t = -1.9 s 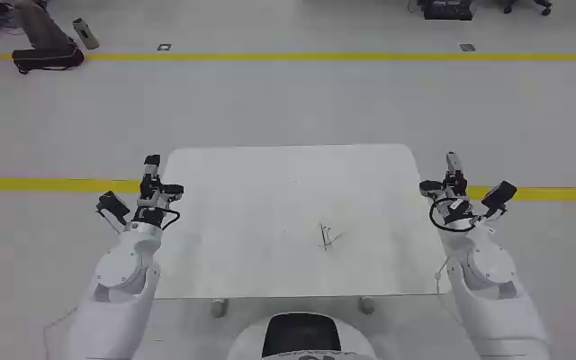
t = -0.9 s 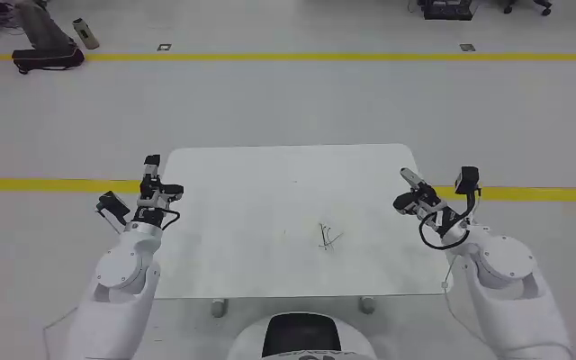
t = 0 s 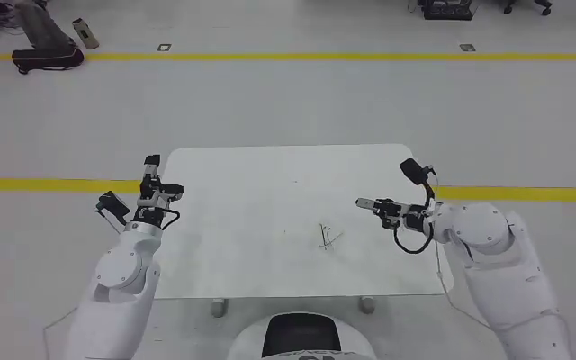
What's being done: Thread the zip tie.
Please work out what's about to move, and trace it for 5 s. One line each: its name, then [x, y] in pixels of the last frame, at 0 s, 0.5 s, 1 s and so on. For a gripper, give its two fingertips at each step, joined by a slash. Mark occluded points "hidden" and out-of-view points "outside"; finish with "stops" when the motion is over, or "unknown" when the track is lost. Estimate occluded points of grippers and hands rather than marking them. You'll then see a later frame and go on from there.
robot's right gripper: [356, 201]/[385, 218] [345, 209]/[379, 221] [345, 209]/[379, 221] [334, 213]/[375, 216] [331, 217]/[374, 214] [328, 219]/[371, 215] [308, 225]/[351, 216] [305, 228]/[349, 219] [314, 235]/[358, 225] [314, 237]/[359, 227] [310, 234]/[353, 225]

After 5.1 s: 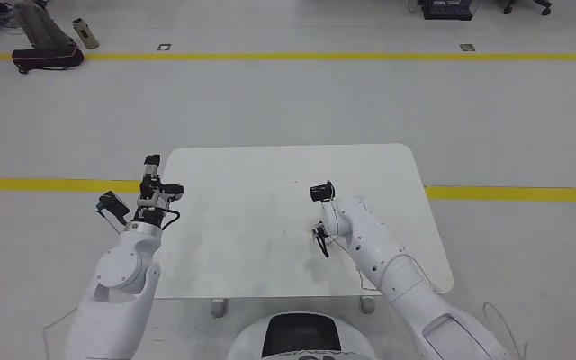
robot's right gripper: [310, 234]/[353, 225] [306, 237]/[349, 227] [309, 236]/[352, 231] [319, 235]/[344, 232] [318, 234]/[339, 233] [321, 235]/[337, 234] [321, 235]/[336, 233] [324, 235]/[336, 234] [323, 236]/[335, 234] [326, 236]/[333, 236] [328, 231]/[328, 231]

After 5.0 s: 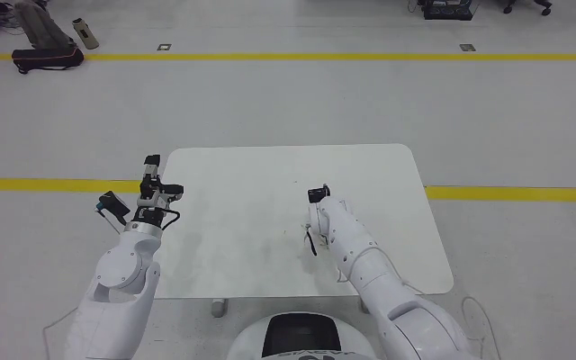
black zip tie: hidden [320, 230] [323, 224] [327, 217] [328, 210] [320, 209] [318, 208] [325, 205] [329, 201] [337, 193] [341, 192]
robot's left gripper: [175, 187]/[153, 156] [175, 187]/[153, 156] [175, 187]/[153, 156] [175, 187]/[153, 156] [175, 187]/[153, 156] [175, 187]/[153, 156] [175, 187]/[153, 156] [175, 187]/[153, 156] [175, 187]/[153, 156] [175, 187]/[153, 156] [213, 198]/[203, 168]
robot's right gripper: [328, 231]/[328, 231] [332, 225]/[332, 225] [338, 218]/[339, 218] [335, 213]/[336, 213] [327, 205]/[328, 205] [317, 202]/[317, 202] [316, 199]/[316, 199] [326, 199]/[326, 199] [330, 191]/[330, 192] [338, 186]/[337, 186] [344, 183]/[344, 183]

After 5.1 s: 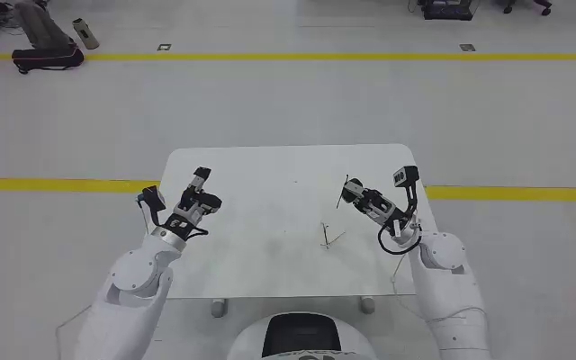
black zip tie: [342, 192] [337, 185] [332, 184] [328, 184] [323, 186] [319, 188] stops
robot's left gripper: [214, 198]/[205, 169] [235, 204]/[226, 175] [252, 208]/[244, 178] [280, 212]/[274, 182] [282, 211]/[276, 181] [303, 212]/[301, 182] [302, 207]/[300, 178] [299, 208]/[300, 178] [298, 208]/[302, 179] [302, 204]/[306, 182] [308, 197]/[309, 191]
robot's right gripper: [344, 184]/[344, 184] [340, 178]/[340, 179] [331, 180]/[331, 180] [331, 178]/[331, 178] [334, 175]/[334, 175] [321, 183]/[321, 183] [318, 188]/[318, 188] [319, 188]/[319, 188] [319, 186]/[319, 186] stops

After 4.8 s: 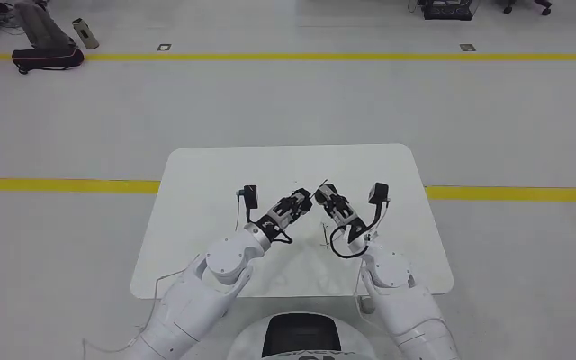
black zip tie: [316, 191] [318, 189] [317, 189] [316, 190] [314, 193] [312, 196] [311, 200] [311, 205] [313, 216] stops
robot's left gripper: [307, 195]/[307, 191] [309, 198]/[311, 191] [312, 197]/[313, 191] [313, 194]/[313, 194] [311, 193]/[311, 193] [312, 194]/[312, 194] [306, 204]/[306, 204] [308, 208]/[308, 208] [310, 218]/[310, 218] [308, 217]/[308, 216] [306, 225]/[306, 225]
robot's right gripper: [320, 186]/[320, 186] [321, 184]/[321, 184] [321, 183]/[321, 184] [321, 184]/[321, 184] [331, 179]/[325, 196] [336, 180]/[328, 201] [348, 194]/[329, 218] [347, 197]/[327, 221] [347, 201]/[324, 227] [344, 204]/[322, 230] [346, 206]/[322, 234]

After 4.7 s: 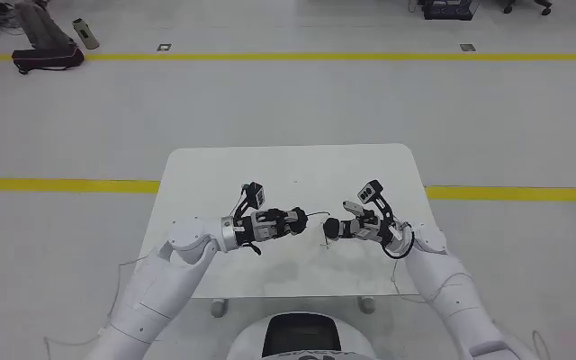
black zip tie: [312, 214] [312, 218] [312, 222] [312, 222] [313, 221] [314, 221] [313, 222] [314, 222] stops
robot's left gripper: [307, 216]/[307, 216] [307, 226]/[307, 226] [306, 225]/[306, 225] [303, 222]/[303, 221] [303, 220]/[303, 220] [304, 222]/[304, 222] [303, 224]/[303, 223] [303, 224]/[303, 224] [303, 224]/[303, 224] [303, 224]/[303, 224] [301, 242]/[295, 205]
robot's right gripper: [347, 202]/[324, 229] [345, 209]/[323, 235] [349, 206]/[323, 235] [354, 207]/[326, 234] [340, 216]/[326, 230] [341, 216]/[330, 226] [337, 216]/[328, 226] [331, 219]/[326, 225] stops

